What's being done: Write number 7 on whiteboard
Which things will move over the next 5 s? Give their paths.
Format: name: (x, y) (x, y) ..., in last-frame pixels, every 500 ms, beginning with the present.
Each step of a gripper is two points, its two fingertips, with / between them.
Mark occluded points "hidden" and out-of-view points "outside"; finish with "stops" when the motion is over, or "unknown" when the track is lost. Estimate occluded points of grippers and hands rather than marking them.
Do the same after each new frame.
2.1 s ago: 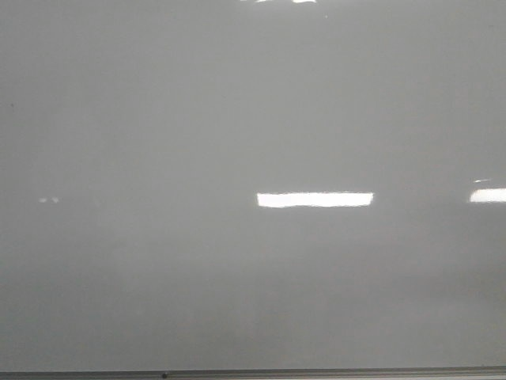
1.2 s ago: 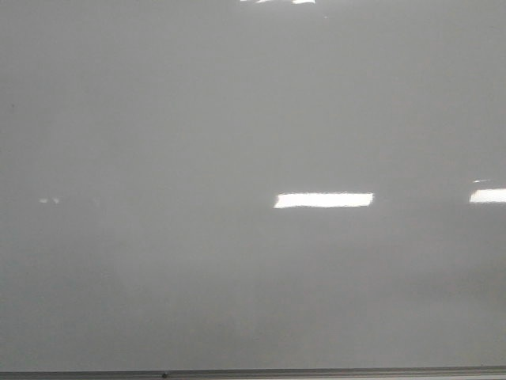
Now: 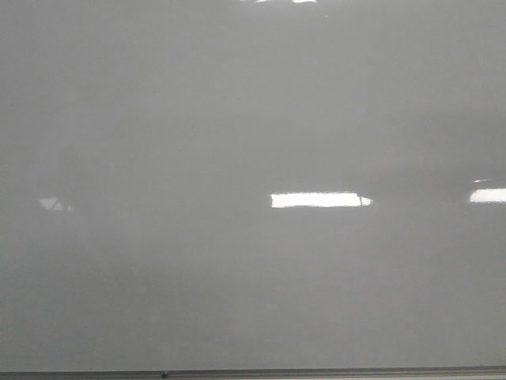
white marker with taped red magnet: hidden hidden hidden hidden hidden hidden hidden (81, 11) (101, 9) (118, 8) (132, 9)
left gripper: outside outside outside outside outside outside outside (81, 65)/(95, 40) (103, 63)/(119, 35) (120, 60)/(138, 31) (124, 64)/(142, 33)

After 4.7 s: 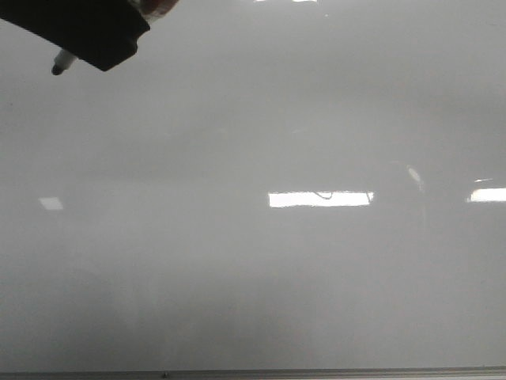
white marker with taped red magnet: (119, 8) (142, 10) (166, 13) (353, 4) (301, 36) (269, 61) (315, 57) (327, 102) (320, 102) (280, 64) (213, 39)
left gripper: (121, 60)/(139, 31) (126, 67)/(145, 35) (130, 74)/(150, 40) (133, 56)/(152, 23) (133, 41)/(152, 12) (133, 40)/(152, 11) (132, 40)/(151, 11) (132, 40)/(151, 11) (133, 40)/(151, 11) (133, 43)/(152, 13) (133, 49)/(152, 18)
right gripper: outside outside outside outside (319, 32)/(304, 10) (293, 54)/(278, 34) (343, 46)/(328, 26) (357, 90)/(340, 71) (361, 89)/(335, 65) outside outside

